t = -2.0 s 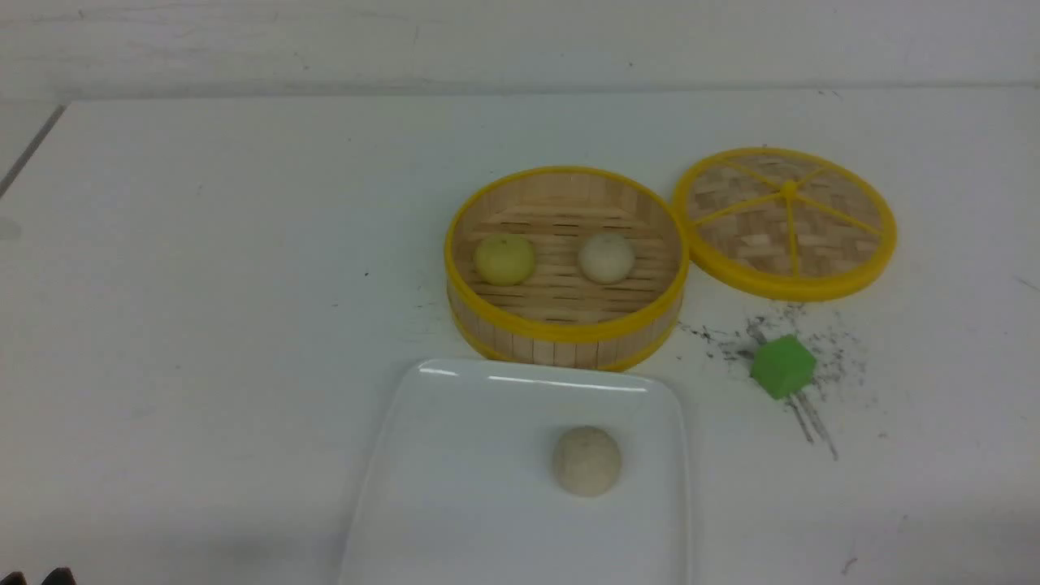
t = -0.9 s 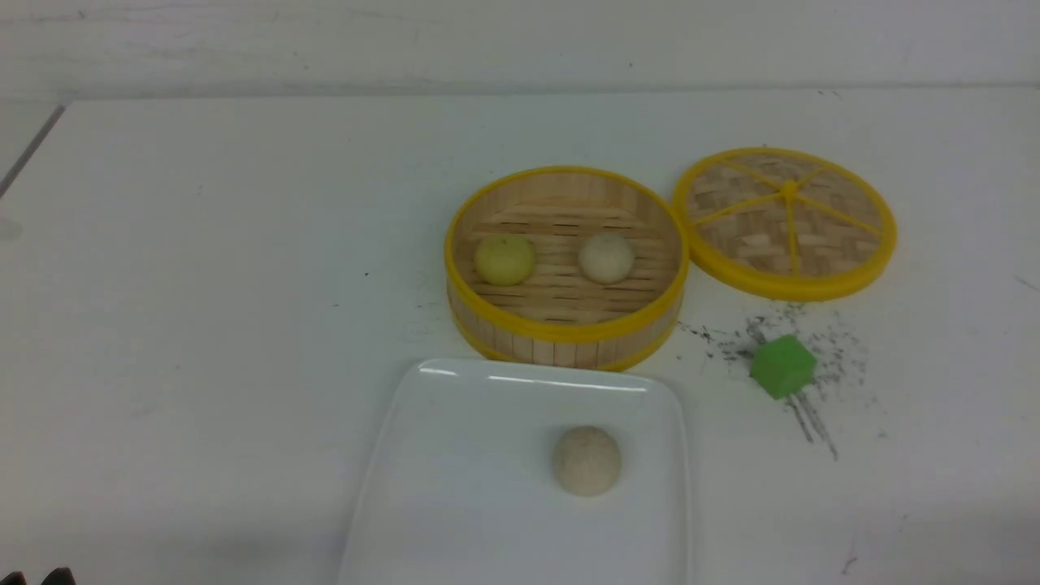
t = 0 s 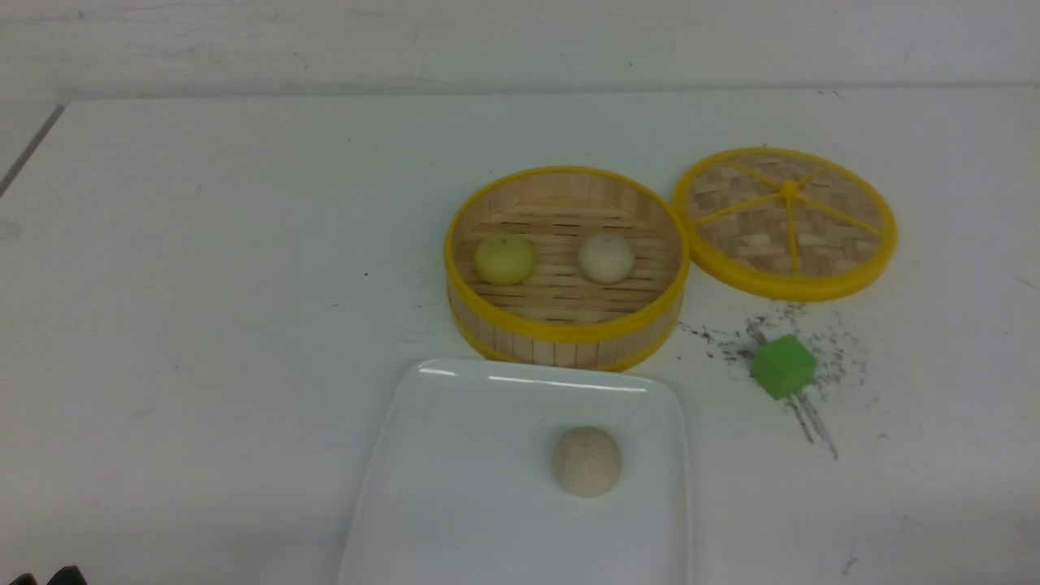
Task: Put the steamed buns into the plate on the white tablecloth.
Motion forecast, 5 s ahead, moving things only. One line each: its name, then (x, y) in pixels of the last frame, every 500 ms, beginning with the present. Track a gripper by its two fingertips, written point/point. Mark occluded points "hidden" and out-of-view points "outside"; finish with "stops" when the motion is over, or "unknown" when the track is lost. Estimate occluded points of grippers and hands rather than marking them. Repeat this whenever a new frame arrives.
white steamed bun: (606, 257) (606, 257) (606, 257) (606, 257) (606, 257) (643, 227) (689, 190) (692, 257) (631, 482) (603, 574) (603, 574)
robot's left gripper: outside outside/(146, 573) (93, 516)/(94, 516) (181, 582)/(182, 582) outside outside outside outside/(205, 583) (177, 583)/(195, 577) (164, 524)/(188, 516) (254, 357)/(299, 339)
robot's right gripper: outside outside outside (923, 467)/(926, 467) (644, 290)/(676, 281) (584, 253)/(620, 237) (630, 203)/(634, 201) (699, 383)/(704, 380) (583, 574)/(620, 544) (632, 436)/(655, 413) outside

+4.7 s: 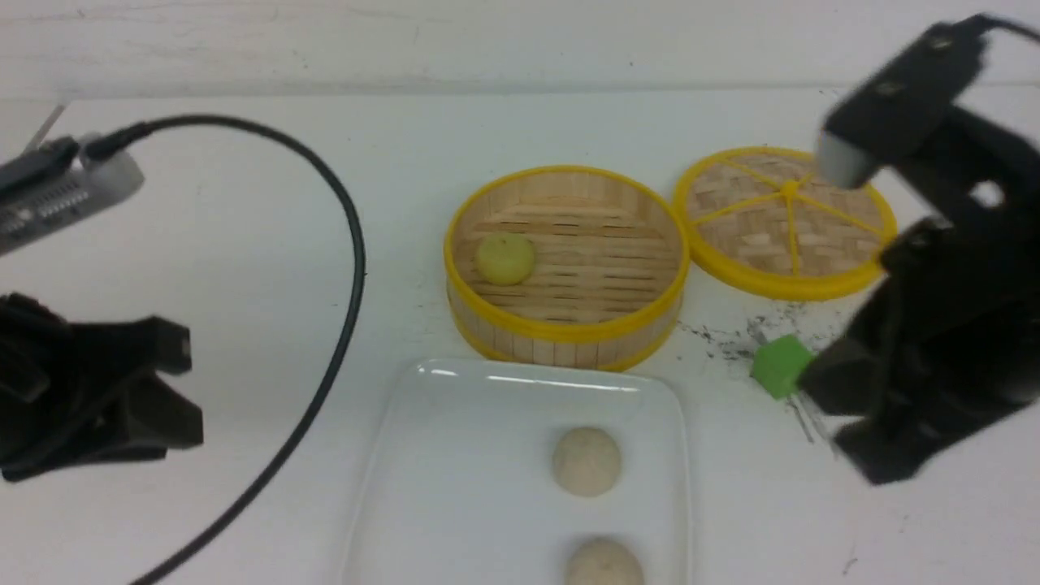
yellow steamed bun: (505, 258) (505, 258) (504, 258) (501, 257) (479, 142) (487, 305) (499, 480) (504, 499) stops
robot's left gripper: (163, 443)/(193, 433) (400, 287)/(444, 273) (490, 234)/(529, 230) (486, 251)/(511, 251) (491, 178)/(494, 178) (462, 220)/(465, 220) (488, 477)/(501, 481) (470, 408)/(536, 419) (457, 397)/(520, 408) (468, 410)/(498, 415) (472, 420)/(474, 420)
robot's right gripper: (785, 390)/(786, 389) outside outside outside outside outside outside outside outside outside outside

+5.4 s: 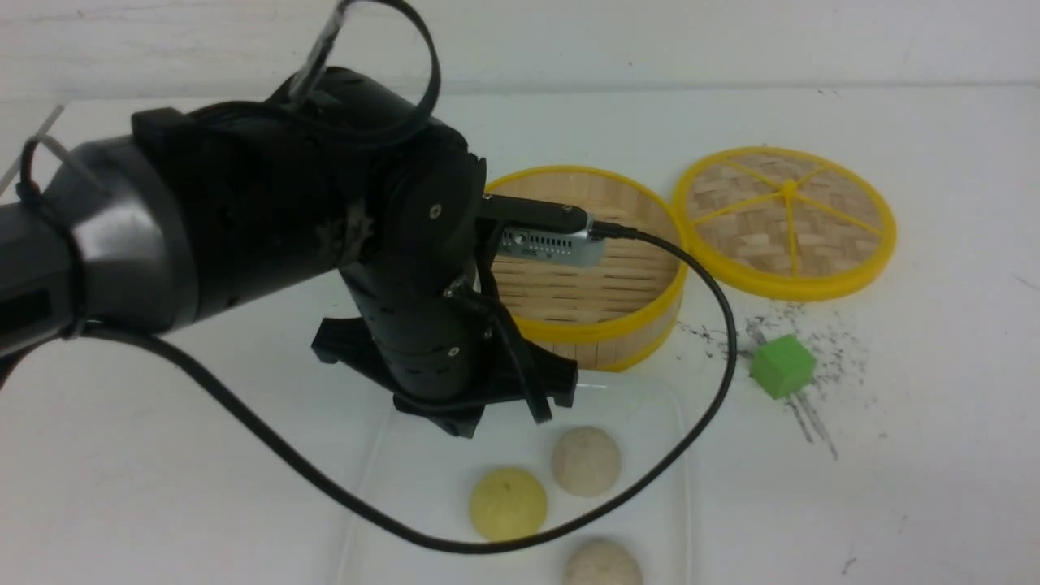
robot's left gripper: (466, 419)/(467, 419) (483, 376)/(483, 376) (472, 346)/(472, 347) (172, 226)/(174, 227) outside (59, 497)/(64, 497) (182, 541)/(187, 542) (292, 398)/(297, 398) (285, 402)/(294, 403) (71, 486)/(83, 486) outside

